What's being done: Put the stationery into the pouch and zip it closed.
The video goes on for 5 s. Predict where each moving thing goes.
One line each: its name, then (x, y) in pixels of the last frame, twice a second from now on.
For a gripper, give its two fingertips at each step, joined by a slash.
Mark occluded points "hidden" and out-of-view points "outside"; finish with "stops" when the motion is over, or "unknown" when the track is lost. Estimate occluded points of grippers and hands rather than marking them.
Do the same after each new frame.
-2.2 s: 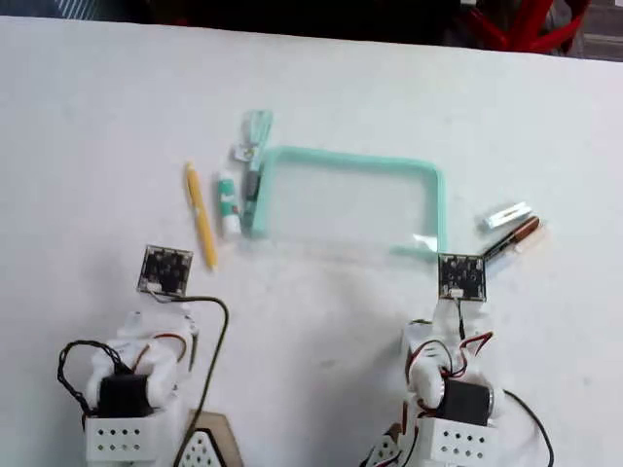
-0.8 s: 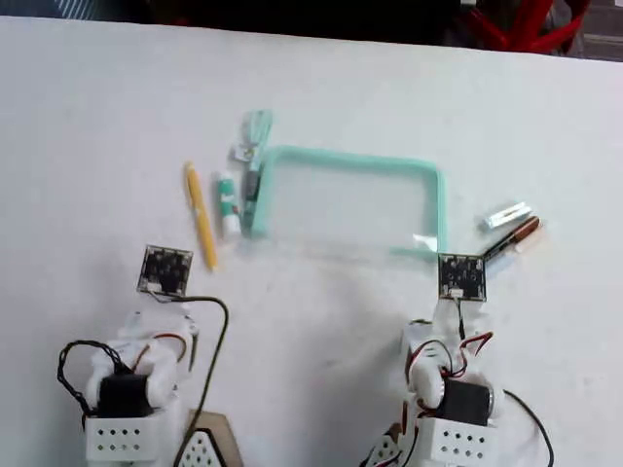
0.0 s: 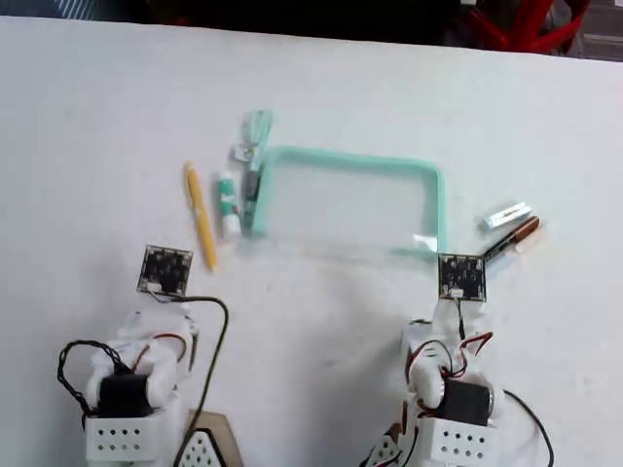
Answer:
left gripper: (169, 313)/(177, 315) (169, 313)/(177, 315) (169, 313)/(177, 315) (169, 313)/(177, 315) (169, 313)/(177, 315) (169, 313)/(177, 315) (167, 302)/(175, 304) (164, 284)/(171, 286) (146, 273)/(154, 274) (128, 262)/(136, 262) (118, 256)/(126, 255)
right gripper: (436, 317)/(444, 317) (436, 317)/(444, 317) (436, 317)/(444, 317) (436, 317)/(444, 317) (436, 317)/(444, 317) (436, 317)/(444, 317) (430, 316)/(438, 316) (421, 315)/(428, 314) (368, 295)/(376, 292) (316, 275)/(323, 270) (261, 242)/(268, 235)

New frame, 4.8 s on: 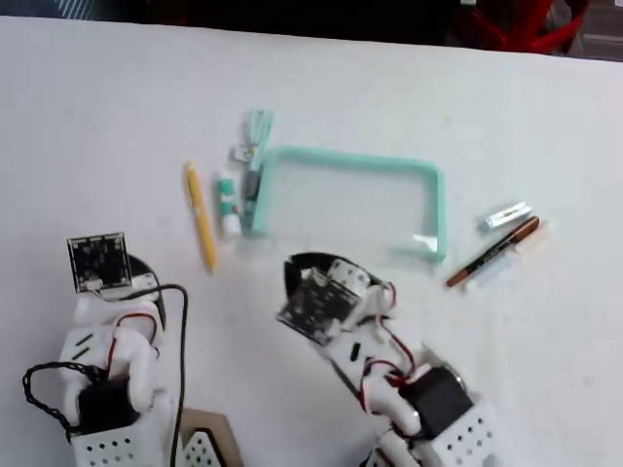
clear pouch with mint trim: (347, 204) (347, 204) (347, 204) (347, 204) (351, 205) (355, 206) (354, 202) (344, 190) (306, 185) (237, 185) (235, 198)
left gripper: (118, 256)/(126, 255) (118, 256)/(126, 255) (118, 256)/(126, 255) (118, 256)/(126, 255) (119, 256)/(127, 255) (120, 256)/(128, 255) (127, 255)/(147, 253) (144, 252)/(195, 249) (191, 228)/(260, 247) (204, 213)/(277, 238) (200, 208)/(274, 236)
right gripper: (285, 263)/(291, 257) (238, 210)/(251, 199) (228, 176)/(252, 161) (239, 178)/(267, 166) (244, 184)/(267, 174) (245, 183)/(259, 175) (234, 174)/(245, 164) (224, 153)/(235, 142) (219, 86)/(237, 72) (220, 76)/(241, 60) (204, 102)/(224, 83)

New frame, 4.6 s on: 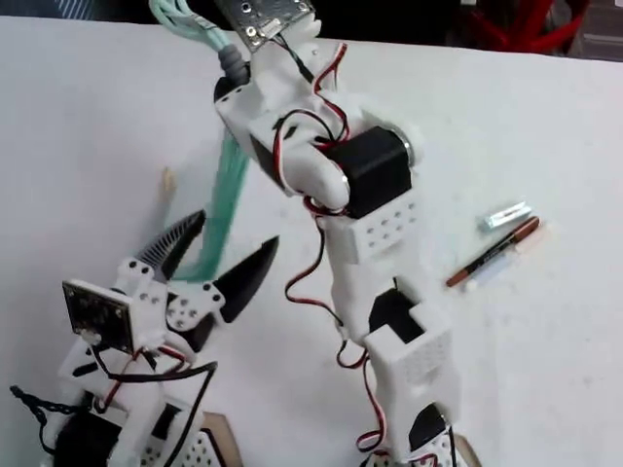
clear pouch with mint trim: (222, 185) (238, 202) (253, 219) (266, 226) (276, 220) (269, 221) (287, 234) (279, 207) (294, 209) (286, 237) (273, 273)
left gripper: (204, 210)/(278, 235) (199, 208)/(272, 237) (193, 206)/(266, 238) (182, 209)/(254, 240) (162, 220)/(230, 243) (126, 214)/(195, 222) (110, 212)/(181, 215) (127, 220)/(200, 232) (98, 241)/(179, 251) (94, 219)/(172, 225) (96, 186)/(168, 187)
right gripper: (221, 78)/(241, 61) (200, 108)/(220, 89) (180, 138)/(198, 117) (182, 139)/(201, 116) (219, 99)/(241, 74) (243, 94)/(267, 70) (260, 90)/(284, 69) (257, 95)/(280, 74) (248, 99)/(271, 80) (234, 126)/(258, 102) (218, 158)/(245, 128)

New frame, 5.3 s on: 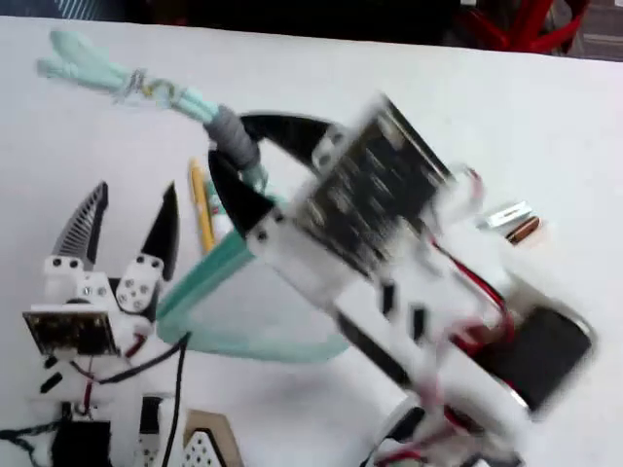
clear pouch with mint trim: (263, 297) (234, 224) (246, 259) (227, 258) (238, 311) (232, 318) (205, 280) (211, 272) (202, 300) (216, 290) (234, 266)
left gripper: (105, 181)/(173, 181) (188, 224)/(247, 254) (161, 220)/(223, 247) (163, 216)/(223, 251) (163, 222)/(222, 259) (167, 232)/(232, 278) (178, 243)/(253, 302) (170, 245)/(248, 300) (178, 267)/(248, 320) (193, 253)/(252, 293) (207, 225)/(258, 249)
right gripper: (210, 149)/(237, 117) (172, 139)/(194, 112) (176, 162)/(196, 135) (164, 191)/(182, 164) (158, 229)/(173, 199) (152, 239)/(165, 209) (141, 228)/(155, 204) (170, 232)/(185, 207) (160, 272)/(173, 249) (181, 235)/(195, 214) (213, 179)/(228, 161)

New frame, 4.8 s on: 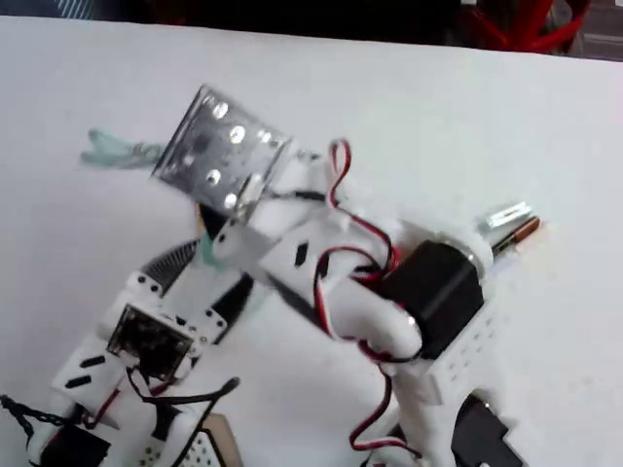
clear pouch with mint trim: (229, 277) (243, 249) (250, 221) (255, 213) (259, 223) (262, 234) (264, 241) (261, 253) (251, 253) (263, 234) (268, 222)
left gripper: (202, 238)/(255, 269) (214, 204)/(263, 221) (229, 176)/(277, 186) (244, 187)/(284, 209) (242, 216)/(278, 234) (234, 235)/(272, 240) (244, 237)/(285, 249) (239, 239)/(292, 265) (227, 233)/(267, 240) (228, 232)/(270, 233) (230, 232)/(272, 233)
right gripper: (200, 199)/(214, 180) (232, 149)/(250, 132) (265, 124)/(284, 108) (281, 128)/(300, 114) (277, 136)/(297, 121) (265, 138)/(285, 124) (243, 146)/(262, 131) (227, 160)/(245, 144) (225, 161)/(243, 145) (275, 119)/(295, 106) (304, 94)/(326, 84)

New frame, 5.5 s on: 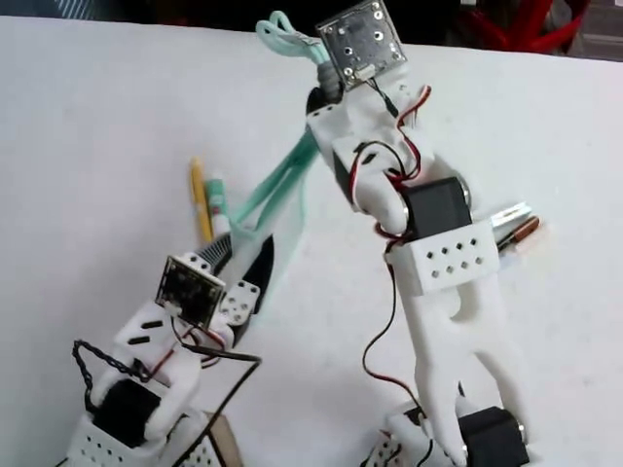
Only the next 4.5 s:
right gripper: (314, 88)/(337, 78) (322, 85)/(355, 75) (395, 64)/(472, 66) (434, 104)/(503, 109) (429, 178)/(483, 180) (426, 203)/(474, 205) (470, 204)/(510, 220) (480, 201)/(515, 223) (488, 202)/(517, 224) (497, 205)/(520, 225)

